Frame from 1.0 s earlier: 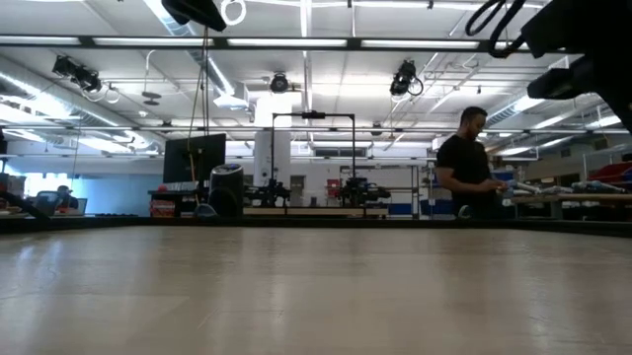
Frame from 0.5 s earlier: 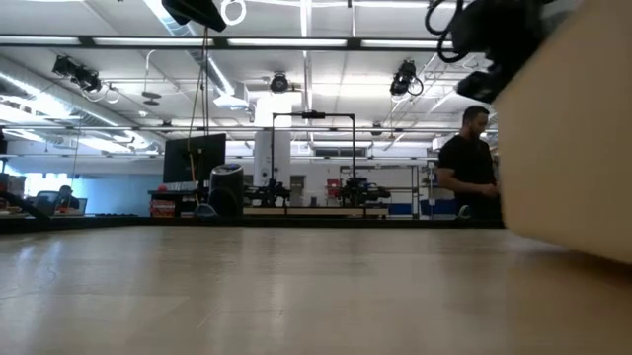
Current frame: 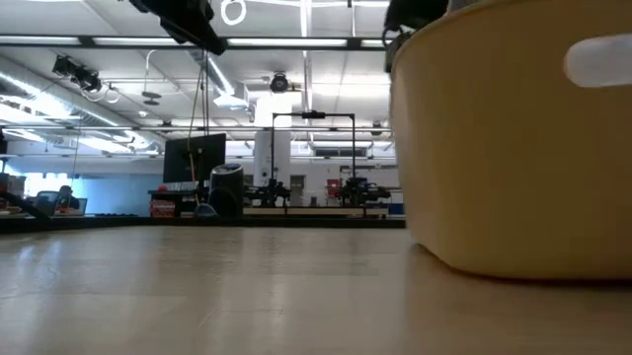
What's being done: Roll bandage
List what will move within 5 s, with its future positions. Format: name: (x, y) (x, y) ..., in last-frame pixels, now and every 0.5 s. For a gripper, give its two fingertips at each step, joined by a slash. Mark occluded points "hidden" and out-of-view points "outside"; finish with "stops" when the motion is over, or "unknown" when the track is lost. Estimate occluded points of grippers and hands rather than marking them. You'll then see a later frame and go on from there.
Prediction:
yellow plastic bin: (548, 138) (444, 156) (360, 164) (320, 165) (299, 166) (279, 166) (271, 167) stops
clear plastic container: (573, 35) (464, 68) (374, 86) (329, 89) (305, 89) (281, 90) (272, 90) stops
robot's left gripper: (223, 51)/(215, 41) (217, 67)/(206, 57) (201, 45)/(186, 34) (209, 46)/(195, 34) (204, 10)/(197, 3) (224, 3)/(223, 2) (237, 10)/(236, 9) (206, 56)/(206, 55) (157, 53)/(157, 52) (166, 80)/(166, 79) (169, 90)/(169, 90)
robot's right gripper: (418, 160)/(417, 160) (337, 154)/(337, 154) (295, 154)/(295, 154) (292, 142)/(290, 141) (351, 82)/(350, 83) (389, 152)/(389, 152) (367, 103)/(367, 103) (397, 93)/(397, 93) (457, 78)/(457, 78) (484, 77)/(484, 77) (488, 70)/(488, 70)

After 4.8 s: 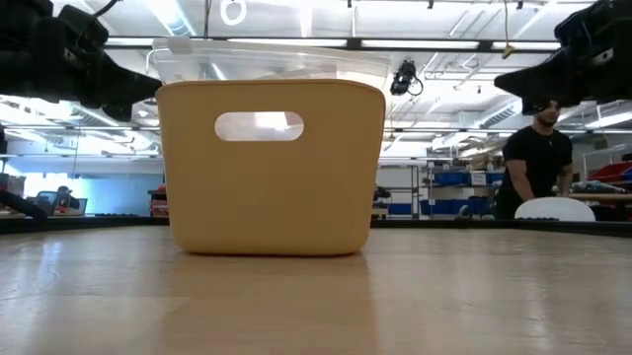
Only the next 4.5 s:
robot's left gripper: (166, 88)/(166, 87) (171, 89)/(170, 89) (168, 103)/(167, 102) (170, 101)/(170, 101) (170, 93)/(170, 92) stops
robot's right gripper: (494, 83)/(494, 83) (488, 73)/(488, 73) (487, 110)/(486, 110) (487, 101)/(486, 102) stops

